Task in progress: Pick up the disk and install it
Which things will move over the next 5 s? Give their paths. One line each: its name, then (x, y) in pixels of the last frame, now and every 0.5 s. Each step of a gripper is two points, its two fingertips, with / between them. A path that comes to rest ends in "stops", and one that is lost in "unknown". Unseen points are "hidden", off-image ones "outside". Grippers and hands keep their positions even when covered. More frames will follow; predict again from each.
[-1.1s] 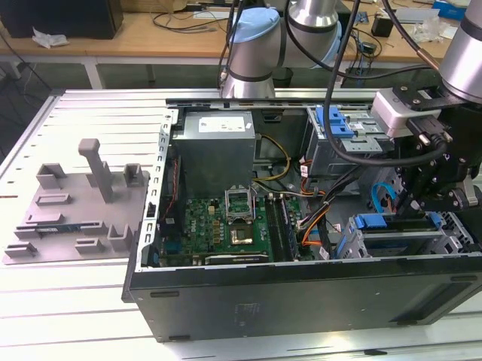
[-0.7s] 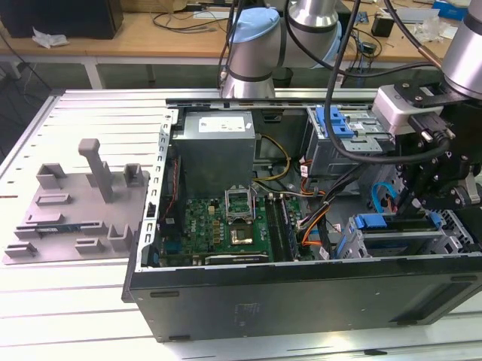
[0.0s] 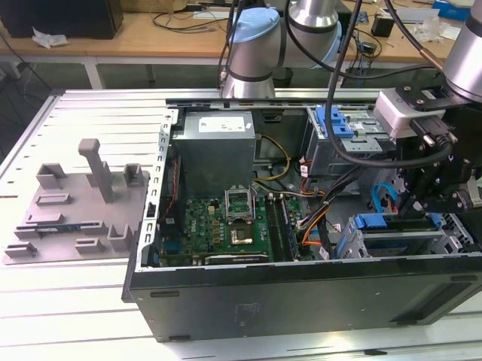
gripper: (405, 209)/(408, 213) (404, 209)/(407, 213) (404, 210)/(406, 214) (403, 211)/(405, 215) (402, 212)/(404, 216) (402, 213)/(404, 216) (401, 213)/(404, 217) (399, 211)/(404, 219) (399, 207)/(407, 219) (405, 197)/(414, 209) (411, 187)/(419, 200)

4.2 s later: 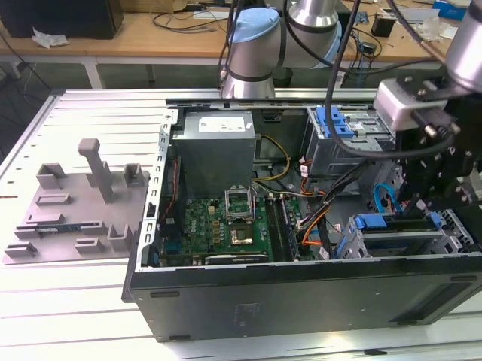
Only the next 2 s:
gripper: (401, 204)/(409, 216) (408, 193)/(416, 205) (411, 185)/(420, 198) (410, 185)/(419, 198) (414, 190)/(415, 193)

